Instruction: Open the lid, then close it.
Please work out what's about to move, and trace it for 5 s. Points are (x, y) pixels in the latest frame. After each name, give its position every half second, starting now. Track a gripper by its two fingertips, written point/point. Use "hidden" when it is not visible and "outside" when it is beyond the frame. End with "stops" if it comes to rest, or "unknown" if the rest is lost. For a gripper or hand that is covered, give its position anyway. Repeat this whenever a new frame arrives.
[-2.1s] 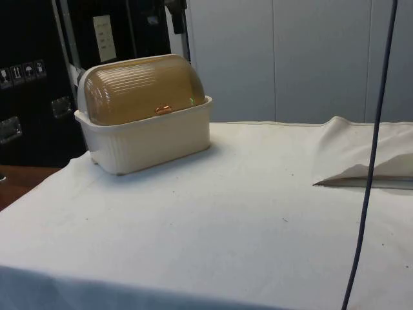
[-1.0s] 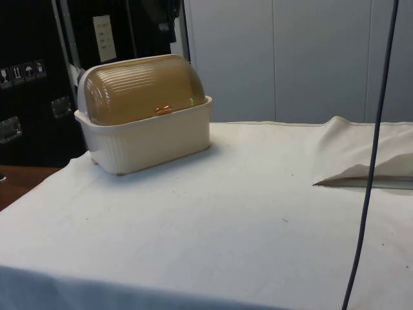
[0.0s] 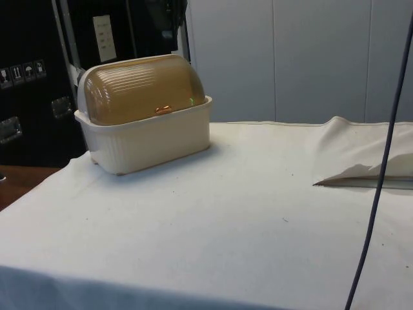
black robot gripper: (170, 50)/(176, 50) (171, 57)/(178, 58) (172, 68)/(179, 69) (173, 85)/(179, 87) (174, 101)/(179, 103) (175, 112)/(180, 115) (176, 121)/(181, 124) (174, 125)/(179, 128) (170, 124)/(175, 126) stops

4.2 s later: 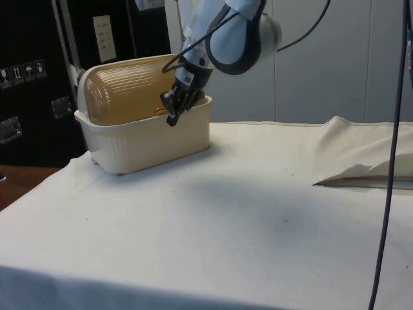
translucent amber lid: (144, 90) (144, 90) (144, 90) (144, 90) (144, 90) (144, 90) (144, 89) (142, 87) (142, 83) (141, 80) (141, 80)
black robot gripper: (168, 123)/(173, 125) (169, 122)/(174, 124) (170, 120)/(175, 123) (171, 119)/(175, 122) (169, 117)/(173, 120) (167, 115)/(172, 118) (166, 114)/(170, 117) (162, 107)/(166, 110) (155, 96)/(159, 99) (148, 84)/(152, 87) (146, 81)/(150, 83)

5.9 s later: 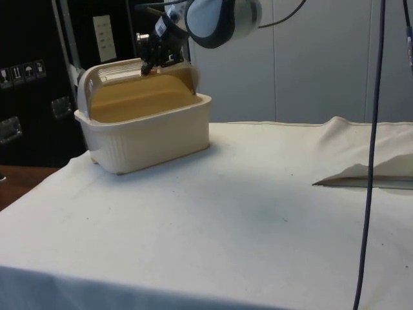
black robot gripper: (143, 72)/(146, 74) (139, 66)/(143, 68) (137, 60)/(141, 63) (143, 62)/(147, 65) (146, 70)/(150, 73) (147, 74)/(151, 77) (146, 73)/(149, 75) (144, 69)/(148, 72) (142, 60)/(146, 63) (139, 47)/(143, 49) (136, 38)/(140, 41)

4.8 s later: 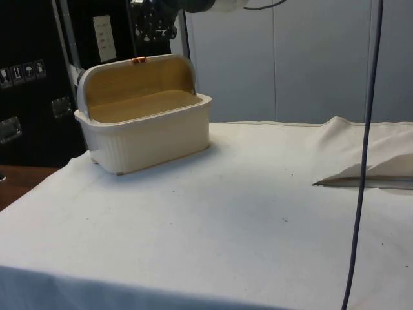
black robot gripper: (137, 40)/(141, 43) (135, 35)/(139, 37) (135, 34)/(139, 37) (134, 34)/(138, 36) (134, 33)/(138, 36) (133, 45)/(137, 48) (132, 54)/(135, 56) (132, 58)/(136, 60) (132, 63)/(137, 65) (136, 67)/(140, 69) (139, 71)/(144, 73)

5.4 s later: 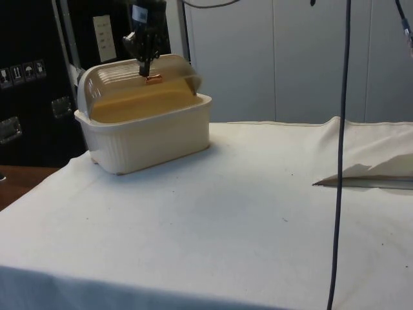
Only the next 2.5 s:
translucent amber lid: (141, 79) (143, 88) stops
black robot gripper: (141, 75)/(146, 76) (145, 84)/(150, 85) (150, 90)/(155, 91) (153, 95)/(159, 95) (154, 96)/(160, 96) (157, 94)/(163, 94)

